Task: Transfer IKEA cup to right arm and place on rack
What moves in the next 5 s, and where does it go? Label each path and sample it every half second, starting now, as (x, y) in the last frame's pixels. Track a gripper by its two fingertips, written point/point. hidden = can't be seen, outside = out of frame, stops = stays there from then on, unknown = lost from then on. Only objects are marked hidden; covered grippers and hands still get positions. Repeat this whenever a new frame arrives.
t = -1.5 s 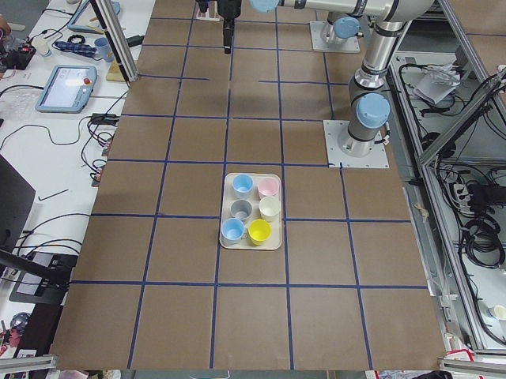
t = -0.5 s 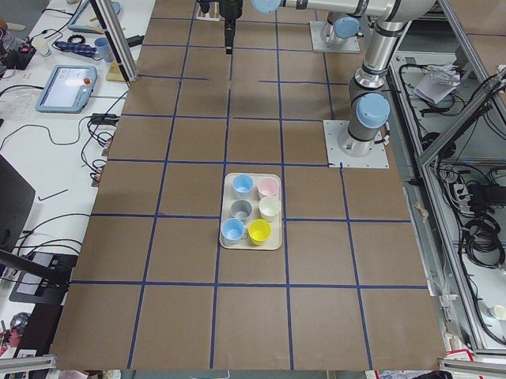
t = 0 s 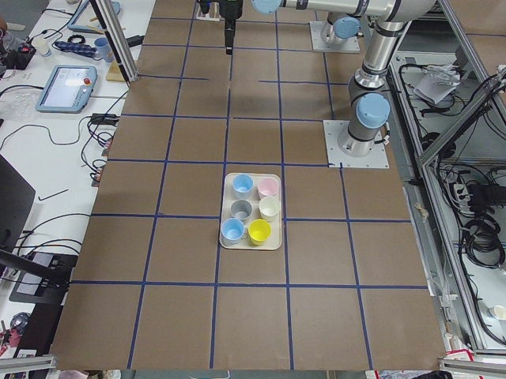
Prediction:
robot's left gripper: (229, 56)/(230, 41) (229, 63)/(230, 47) (229, 95)/(230, 77) (219, 142)/(226, 122) (216, 180)/(228, 160) (221, 196)/(234, 178) (229, 198)/(240, 180) (230, 201)/(241, 182) (227, 200)/(239, 181) (234, 204)/(245, 184) (237, 206)/(247, 186)

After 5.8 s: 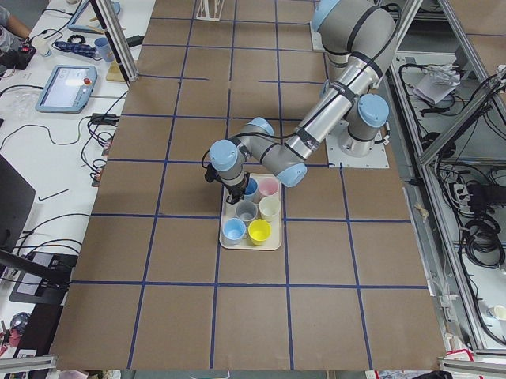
robot's left gripper: (242, 199)/(244, 194) (233, 185)/(233, 185) (224, 133)/(224, 133) (232, 69)/(232, 69) (238, 30)/(238, 30) (244, 5)/(244, 4) outside outside outside outside (243, 11)/outside

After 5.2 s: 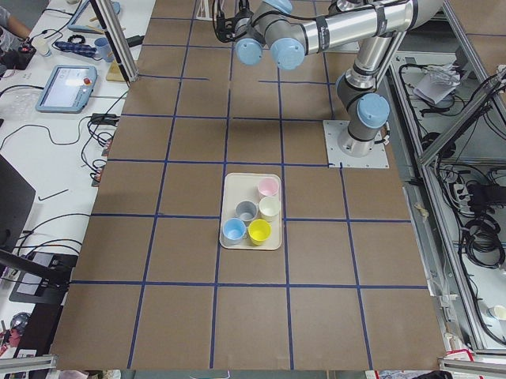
robot's left gripper: (246, 25)/(244, 0) (251, 65)/(247, 41) (242, 73)/(240, 55) (240, 63)/(238, 51) (237, 66)/(234, 49) (236, 62)/(233, 45) (238, 55)/(238, 40) stops

